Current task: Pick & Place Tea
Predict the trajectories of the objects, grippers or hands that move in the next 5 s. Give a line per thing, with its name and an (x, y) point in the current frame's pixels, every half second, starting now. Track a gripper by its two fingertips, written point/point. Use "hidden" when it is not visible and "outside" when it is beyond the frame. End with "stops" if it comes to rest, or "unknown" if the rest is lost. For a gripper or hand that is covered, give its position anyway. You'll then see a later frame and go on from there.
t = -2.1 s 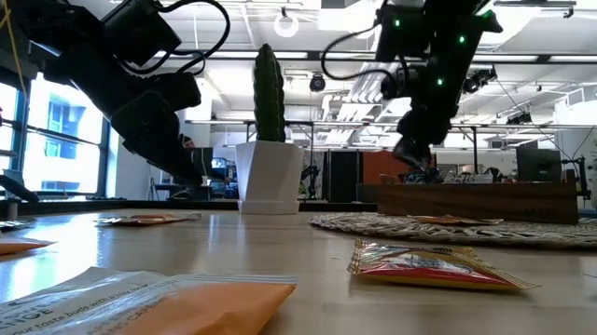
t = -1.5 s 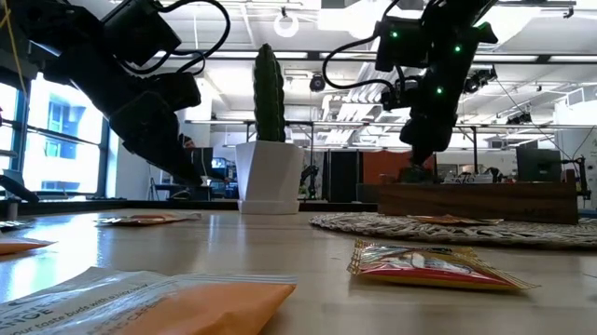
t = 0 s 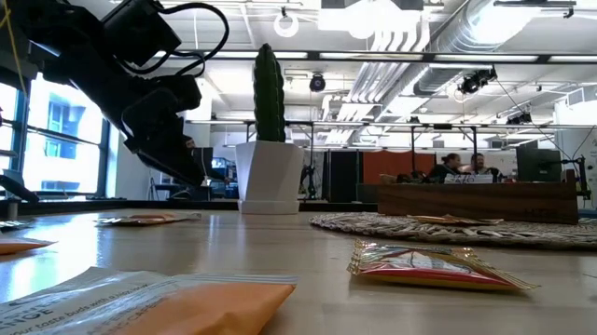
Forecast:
dark green tea packet: hidden hidden hidden hidden (443, 155) (408, 165) (405, 169) (414, 177) (411, 186) stops
robot's left gripper: (200, 183)/(203, 179) (199, 184)/(204, 179) (199, 183)/(204, 178) (200, 182)/(206, 178) (211, 171)/(217, 166) (213, 170)/(218, 166) stops
robot's right gripper: outside outside outside outside (427, 143)/(427, 143) (417, 154)/(417, 154) (420, 161)/(420, 158) (437, 166)/(437, 160) (423, 149)/(424, 145) (386, 109)/(385, 111) (494, 85)/(455, 114)

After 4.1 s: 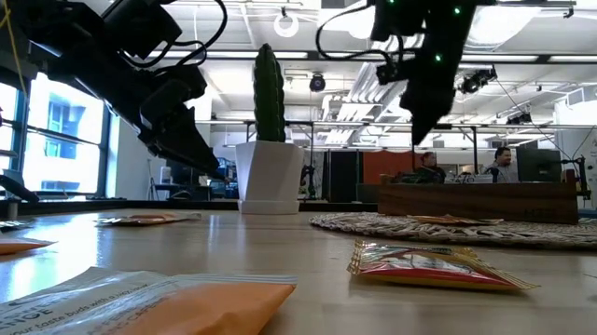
dark green tea packet: hidden hidden hidden hidden hidden hidden (394, 160) (404, 165) (418, 174) (416, 180) (415, 178)
robot's left gripper: (213, 169)/(218, 165) (214, 169)/(218, 165) (215, 168)/(220, 164) (196, 165)/(194, 163) (153, 158)/(148, 157) (156, 157)/(151, 156) (160, 156)/(156, 156) stops
robot's right gripper: (416, 144)/(418, 140) (386, 82)/(383, 86) (588, 123)/(519, 159) outside outside/(581, 282) (470, 212)/(468, 211) (386, 136)/(386, 136) (409, 155)/(409, 154) (414, 154)/(414, 153) (412, 159)/(413, 150) (407, 126)/(409, 120)

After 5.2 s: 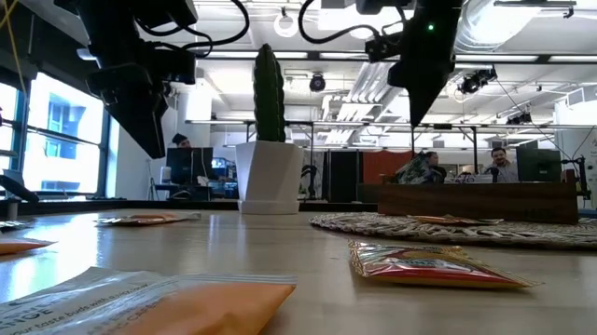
wooden tea box: (478, 201) (478, 201) (472, 201) (467, 200) stops
robot's left gripper: (162, 155)/(159, 156) (163, 155)/(159, 156) (163, 155)/(160, 156) (164, 155)/(160, 156) (164, 155)/(160, 156) (162, 156)/(158, 156) (74, 165)/(61, 159) outside outside outside outside
robot's right gripper: (416, 124)/(416, 123) (417, 156)/(417, 156) (434, 184)/(434, 184) (413, 181)/(413, 181) (411, 181)/(411, 181) (411, 178)/(411, 178) (375, 123)/(375, 123) (341, 99)/(341, 99) stops

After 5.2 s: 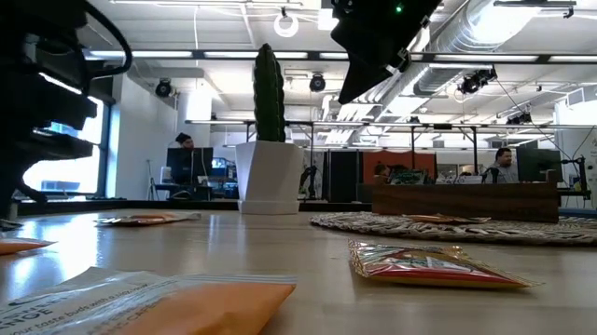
dark green tea packet: (3, 224) (119, 199) (240, 120) (239, 117) (236, 115) (234, 113) (234, 113) (235, 113) (245, 127) (301, 148) (395, 122)
robot's left gripper: outside (151, 196)/(151, 196) (255, 114)/(255, 114) (252, 109)/(253, 109) (245, 108)/(245, 108) (248, 103)/(248, 103) (249, 103)/(249, 103) (250, 103)/(250, 103) (253, 106)/(256, 108) stops
robot's right gripper: (341, 102)/(341, 102) (338, 99)/(339, 99) (328, 105)/(330, 106) (280, 130)/(293, 137) (258, 113)/(268, 121) (255, 106)/(263, 114) (252, 98)/(256, 103) (255, 102)/(255, 103) (263, 116)/(263, 116) (306, 125)/(306, 125) (408, 108)/(408, 108)

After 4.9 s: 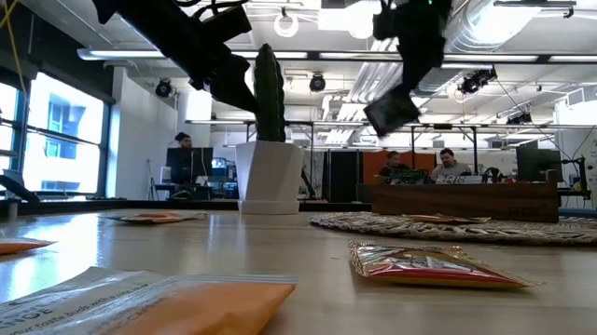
dark green tea packet: (392, 113) (409, 158) (410, 164) (408, 169) (403, 172) (398, 176) (397, 179) (402, 184) stops
orange tea packet: (446, 219) (446, 219) (446, 219) (444, 219) (438, 219) (432, 219) stops
wooden tea box: (465, 200) (465, 200) (465, 200) (463, 200) (457, 200) (451, 199) (450, 199) (458, 199) stops
woven placemat: (464, 226) (464, 226) (464, 226) (462, 226) (458, 226) (454, 225) stops
robot's right gripper: (401, 97)/(401, 97) (416, 142)/(416, 142) (420, 146)/(420, 146) (416, 150)/(416, 150) (375, 148)/(375, 148) (387, 187)/(387, 187) (367, 167)/(367, 167) (390, 185)/(390, 185) (359, 150)/(359, 150) (389, 159)/(391, 160) (425, 210)/(432, 207)

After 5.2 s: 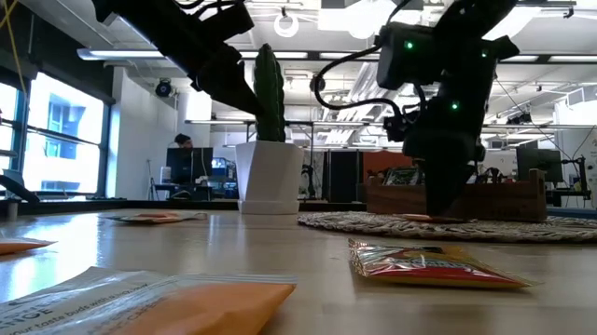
orange tea packet: (429, 219) (431, 219) (434, 219) (434, 219) (433, 219) (434, 214) (454, 181) (491, 152) (511, 174) (509, 183) (509, 183)
robot's right gripper: (432, 217)/(438, 213) (435, 218)/(436, 218) (424, 196)/(424, 197) (452, 188)/(452, 187) (441, 215)/(452, 213) (452, 235)/(455, 234) (445, 150)/(445, 150) (499, 140)/(499, 140) (512, 154)/(512, 152) (496, 146)/(495, 140) (452, 123)/(452, 124)

